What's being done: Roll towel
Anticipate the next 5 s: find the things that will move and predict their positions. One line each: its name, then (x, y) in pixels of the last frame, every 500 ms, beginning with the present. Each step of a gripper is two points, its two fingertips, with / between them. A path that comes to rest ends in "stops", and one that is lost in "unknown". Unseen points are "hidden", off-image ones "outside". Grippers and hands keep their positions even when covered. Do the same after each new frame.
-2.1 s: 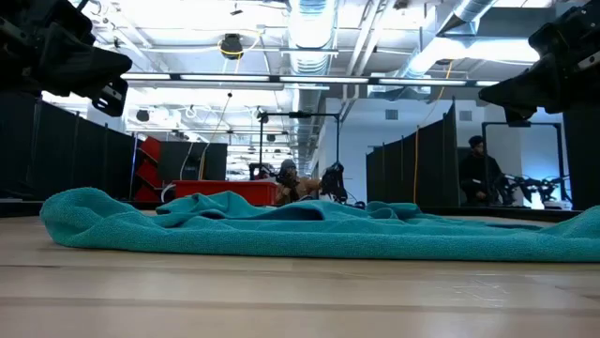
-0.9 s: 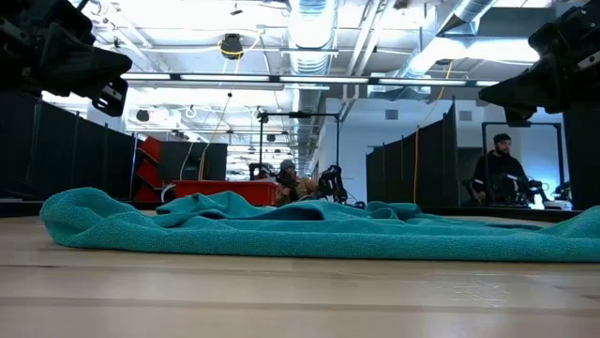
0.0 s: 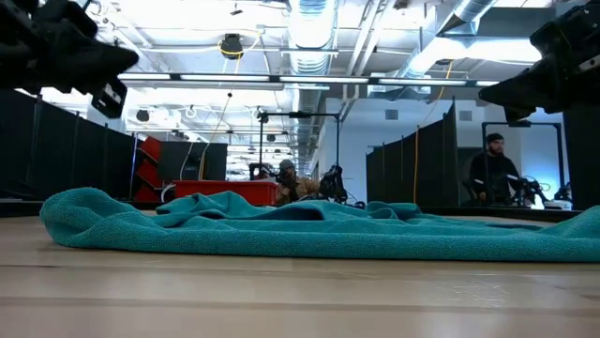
robot's left gripper: (139, 66)/(139, 66) (151, 71)/(151, 71) (151, 71)/(151, 71) (147, 72)/(147, 72) (147, 74)/(147, 74) (147, 71)/(147, 71) (177, 103)/(175, 99) (187, 173)/(171, 174) (208, 204)/(193, 210) (222, 192)/(209, 198) (208, 202)/(204, 204)
robot's right gripper: (479, 93)/(479, 93) (444, 0)/(444, 1) (403, 139)/(398, 141) (398, 208)/(391, 206) (398, 216)/(392, 214) (396, 209)/(396, 209) (395, 185)/(395, 185) stops

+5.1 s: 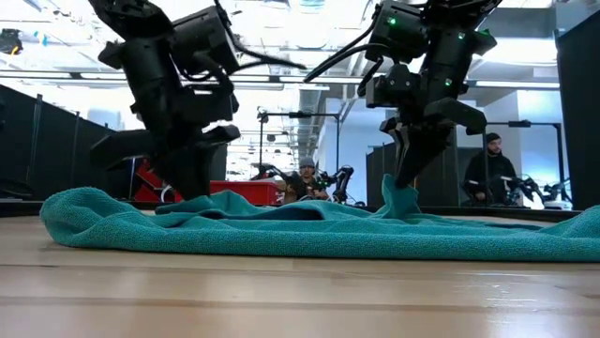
teal towel: (307, 229) (312, 216) (316, 207) (321, 196) (318, 189) (313, 182) (306, 164) (309, 143) (306, 117) (305, 114) (302, 152)
robot's left gripper: (204, 208)/(204, 208) (228, 127)/(228, 127) (231, 104)/(231, 104) (239, 108)/(239, 108) (233, 106)/(233, 106) (237, 96)/(237, 96) (208, 54)/(208, 54) (178, 11)/(178, 11) outside outside outside
robot's right gripper: (397, 185)/(397, 185) (385, 120)/(385, 120) (385, 101)/(385, 101) (387, 111)/(387, 111) (383, 116)/(383, 116) (376, 98)/(376, 98) (403, 77)/(403, 77) (465, 42)/(465, 42) outside outside outside

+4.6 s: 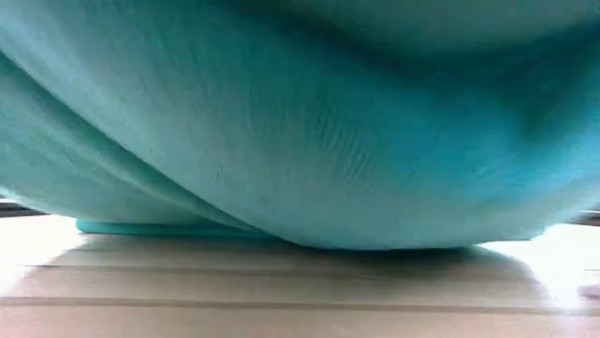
teal towel: (306, 117) (301, 160) (300, 169) (319, 189) (319, 207) (314, 223) (302, 238) stops
robot's left gripper: outside outside outside outside (184, 91)/(184, 91) (201, 135)/(201, 135) (191, 167)/(194, 163) (191, 172)/(191, 164) (203, 182)/(204, 175) (199, 185)/(199, 179) (200, 185)/(200, 178)
robot's right gripper: outside outside outside outside (482, 99)/(482, 99) (455, 154)/(455, 154) (438, 186)/(441, 189) (427, 164)/(429, 170) (436, 209)/(431, 209) (410, 184)/(410, 184) (422, 193)/(422, 193)

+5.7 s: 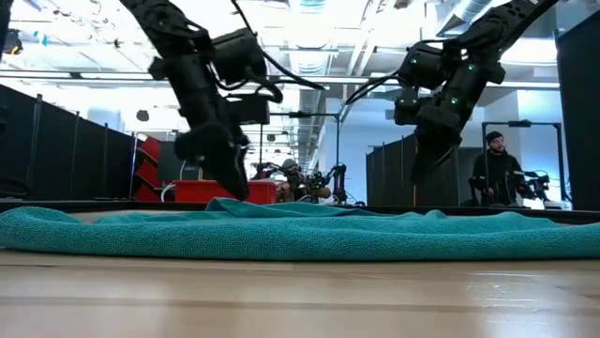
robot's left gripper: (244, 199)/(241, 202) (243, 207)/(243, 207) (241, 191)/(241, 191) (241, 208)/(237, 210) (250, 186)/(250, 186) (241, 190)/(241, 190) (219, 166)/(215, 163) (169, 186)/(163, 181) (90, 229)/(77, 225) (79, 231)/(66, 226) (216, 184)/(217, 183)
robot's right gripper: (413, 182)/(414, 185) (416, 184)/(417, 186) (419, 185)/(420, 187) (419, 185)/(420, 188) (425, 187)/(426, 190) (426, 187)/(426, 190) (448, 172)/(440, 181) (550, 177)/(534, 190) (585, 241)/(558, 245) outside (417, 177)/(420, 181)

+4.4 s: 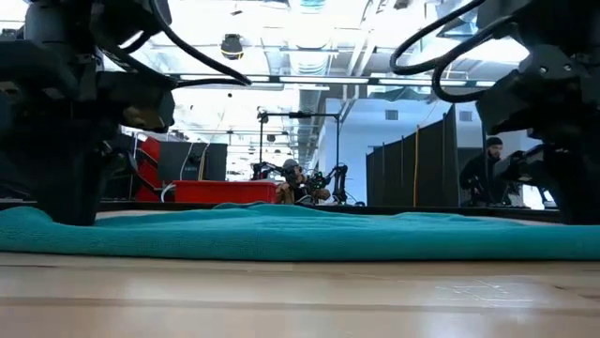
teal towel: (298, 236) (298, 236) (298, 236) (300, 233) (302, 232) (302, 232) (302, 232) (304, 233) (307, 236) (309, 238) (313, 238)
robot's left gripper: (64, 247)/(49, 245) (211, 169)/(212, 168) (232, 203)/(233, 202) (237, 201)/(239, 201) (219, 194)/(218, 191) (159, 143)/(148, 132) (89, 203)/(62, 201) (65, 238)/(30, 245) (48, 254)/(13, 264) (8, 234)/outside (47, 239)/(13, 248)
robot's right gripper: outside (436, 169)/(435, 174) (406, 183)/(410, 187) (408, 184)/(412, 188) (424, 176)/(421, 182) (500, 157)/(479, 170) (586, 166)/(527, 188) (551, 264)/(509, 263) outside/(569, 270) outside/(571, 272) outside/(590, 280)

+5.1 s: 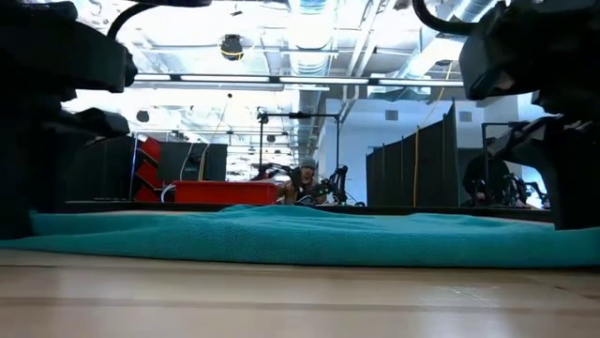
teal towel: (314, 238) (342, 246) (349, 231) (389, 200) (383, 223) (389, 229) (386, 231) (387, 230) (387, 229) (381, 233) (380, 234)
robot's left gripper: (48, 241)/(24, 248) (7, 248)/(5, 248) (35, 213)/(33, 213) (157, 176)/(157, 176) (178, 200)/(177, 200) (190, 204)/(188, 204) (192, 168)/(181, 166) (181, 218)/(171, 219) (159, 245)/(150, 248) (215, 176)/(209, 176) (223, 212)/(218, 213)

